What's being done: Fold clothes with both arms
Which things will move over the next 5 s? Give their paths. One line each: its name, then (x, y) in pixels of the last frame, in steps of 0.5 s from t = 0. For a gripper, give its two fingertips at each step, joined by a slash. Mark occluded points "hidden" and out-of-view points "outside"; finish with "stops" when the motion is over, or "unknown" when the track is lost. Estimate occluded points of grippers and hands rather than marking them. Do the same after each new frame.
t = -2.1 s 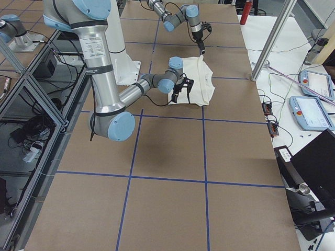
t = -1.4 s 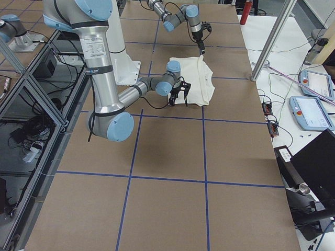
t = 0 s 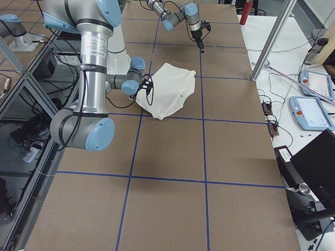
cream shirt: (166, 90) (165, 91) (163, 92) (162, 93) (162, 93) (162, 93) (167, 89) (174, 85) (180, 80) (185, 78) (188, 78)
robot's left gripper: (199, 48)/(202, 53) (193, 50)/(196, 55) (173, 58)/(176, 62) (162, 63)/(165, 67) (162, 64)/(164, 67) (164, 64)/(166, 67) (165, 65)/(165, 66) (177, 60)/(177, 60) (197, 58)/(197, 58) (210, 61)/(210, 61) (216, 63)/(217, 63)
robot's right gripper: (136, 99)/(135, 99) (134, 93)/(132, 99) (156, 80)/(151, 91) (165, 75)/(159, 86) (166, 75)/(160, 86) (166, 75)/(160, 86) (166, 75)/(160, 86) (166, 75)/(160, 86) (167, 76)/(161, 87) stops

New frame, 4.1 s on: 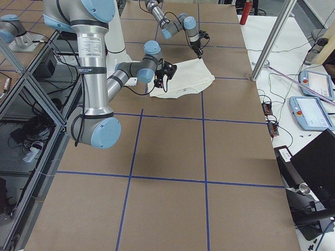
cream shirt: (182, 79) (186, 78) (188, 78) stops
robot's left gripper: (200, 59)/(200, 59) (212, 62)/(212, 62) (217, 63)/(217, 63) (217, 61)/(219, 63) (210, 52)/(214, 58) (198, 40)/(199, 45) (195, 38)/(195, 42) stops
robot's right gripper: (168, 77)/(161, 87) (168, 78)/(162, 89) (168, 78)/(162, 89) (168, 80)/(162, 91) (169, 79)/(164, 88) (164, 78)/(161, 86) (158, 78)/(157, 85) (157, 81)/(157, 88) (156, 82)/(157, 89) stops

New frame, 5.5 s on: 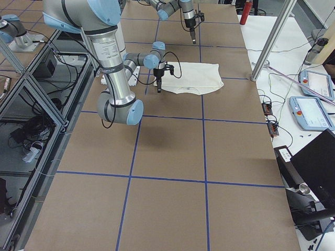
robot's left gripper: (194, 39)/(194, 44) (193, 40)/(194, 45) (193, 40)/(193, 45) (189, 44)/(190, 48) (171, 55)/(174, 59) (161, 60)/(165, 64) (159, 61)/(162, 65) (158, 62)/(161, 65) (158, 64)/(159, 65) (156, 60)/(156, 61) (155, 60)/(156, 60)
robot's right gripper: (158, 86)/(159, 93) (159, 91)/(159, 98) (164, 88)/(164, 95) (172, 77)/(172, 85) (173, 68)/(173, 77) (173, 69)/(173, 79) (173, 68)/(172, 78) (173, 68)/(172, 78) (173, 69)/(172, 79) (171, 69)/(168, 79) (163, 72)/(157, 81)

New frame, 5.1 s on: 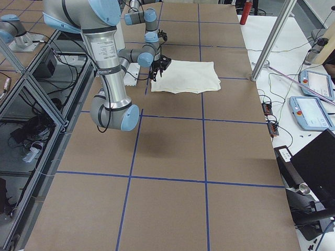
robot's left gripper: (155, 60)/(156, 60) (156, 60)/(156, 60) (156, 60)/(156, 61) (156, 61)/(156, 61) (156, 61)/(156, 61) (156, 61)/(156, 61) (156, 61)/(156, 61) (156, 61)/(156, 61) (154, 58)/(154, 58) (148, 53)/(148, 53) (155, 51)/(155, 51)
robot's right gripper: (161, 73)/(155, 81) (157, 80)/(150, 87) (158, 81)/(151, 88) (158, 81)/(151, 88) (158, 83)/(151, 90) (158, 84)/(152, 90) (156, 85)/(155, 86) (158, 80)/(158, 81) (153, 73)/(153, 73) (148, 70)/(148, 70) (159, 70)/(159, 70)

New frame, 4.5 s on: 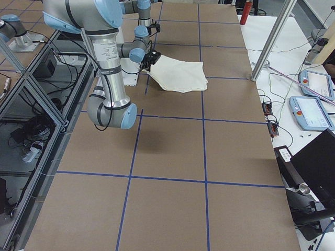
cream shirt: (179, 74) (183, 75) (186, 76) (190, 77) (193, 77) stops
robot's left gripper: (148, 53)/(148, 53) (156, 51)/(156, 51) (178, 55)/(178, 55) (191, 53)/(191, 53) (194, 55)/(195, 55) (200, 57)/(201, 58) (205, 55)/(208, 57) (200, 53)/(203, 55) (192, 57)/(195, 57) (192, 60)/(194, 59) (190, 63)/(192, 61)
robot's right gripper: (148, 70)/(148, 70) (160, 70)/(160, 70) (181, 74)/(181, 74) (195, 77)/(194, 77) (203, 75)/(203, 76) (209, 74)/(206, 78) (216, 72)/(209, 80) (220, 76)/(214, 85) (222, 80)/(218, 89) stops

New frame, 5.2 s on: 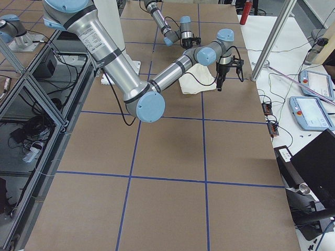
robot's left gripper: (188, 65)/(190, 63) (183, 68)/(185, 67) (175, 67)/(177, 65) (169, 63)/(170, 62) (182, 49)/(182, 49) (204, 21)/(202, 26) outside/(207, 2) outside outside outside outside
robot's right gripper: (223, 81)/(219, 91) (223, 82)/(219, 91) (222, 84)/(219, 93) (223, 84)/(219, 94) (223, 90)/(221, 100) (221, 107)/(222, 119) (211, 140)/(214, 156) (194, 161)/(198, 180) (188, 167)/(191, 186) (185, 170)/(187, 189) (188, 164)/(186, 184)

